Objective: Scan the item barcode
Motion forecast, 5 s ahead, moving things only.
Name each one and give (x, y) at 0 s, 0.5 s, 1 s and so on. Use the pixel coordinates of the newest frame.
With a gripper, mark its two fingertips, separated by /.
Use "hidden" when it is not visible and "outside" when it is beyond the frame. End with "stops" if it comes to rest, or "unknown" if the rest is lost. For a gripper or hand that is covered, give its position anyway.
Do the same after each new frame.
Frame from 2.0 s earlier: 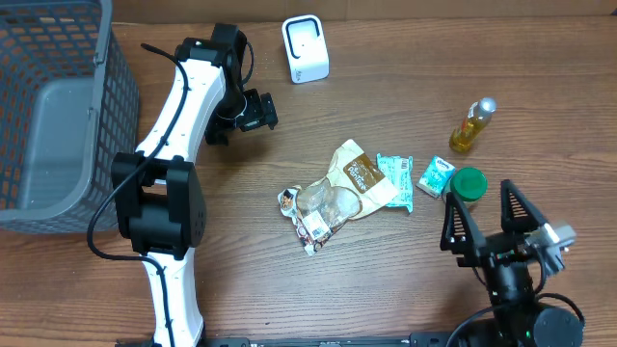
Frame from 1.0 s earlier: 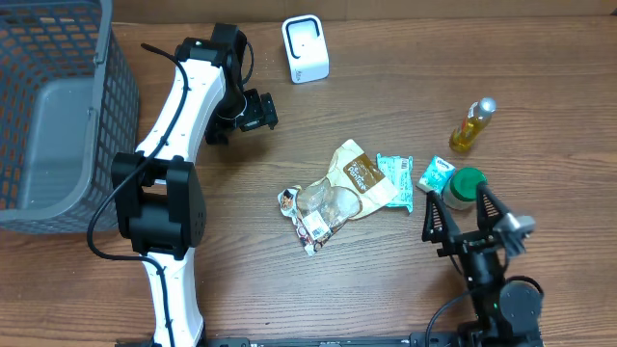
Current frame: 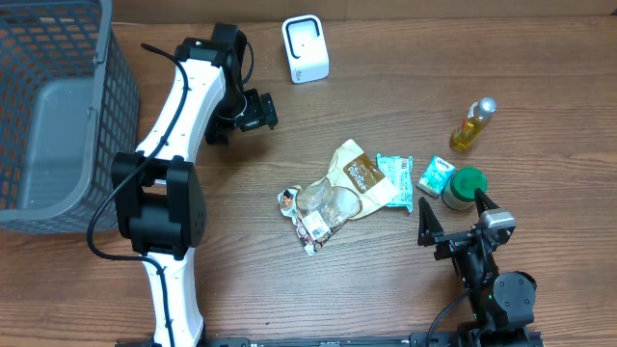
robot's left gripper: (229, 142)/(270, 127) (229, 141)/(270, 127) (229, 142)/(270, 127) (229, 142)/(270, 127) (229, 142)/(270, 127) (231, 142)/(273, 128) (234, 133)/(277, 119) (227, 117)/(273, 102) (227, 117)/(273, 102) (227, 117)/(273, 102) (227, 139)/(272, 125)

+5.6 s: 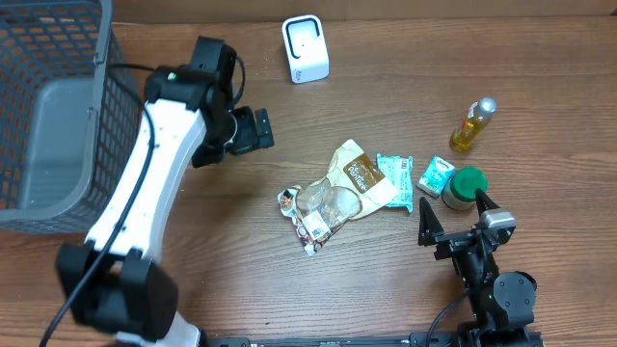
robot's left gripper: (219, 159)/(266, 144) (199, 199)/(244, 186) (198, 198)/(242, 191) (193, 202)/(239, 200) (191, 215)/(236, 211) (187, 221)/(232, 216) (186, 222)/(232, 217) (181, 216)/(229, 214) (171, 208)/(222, 208) (162, 203)/(215, 203) (162, 203)/(215, 202)

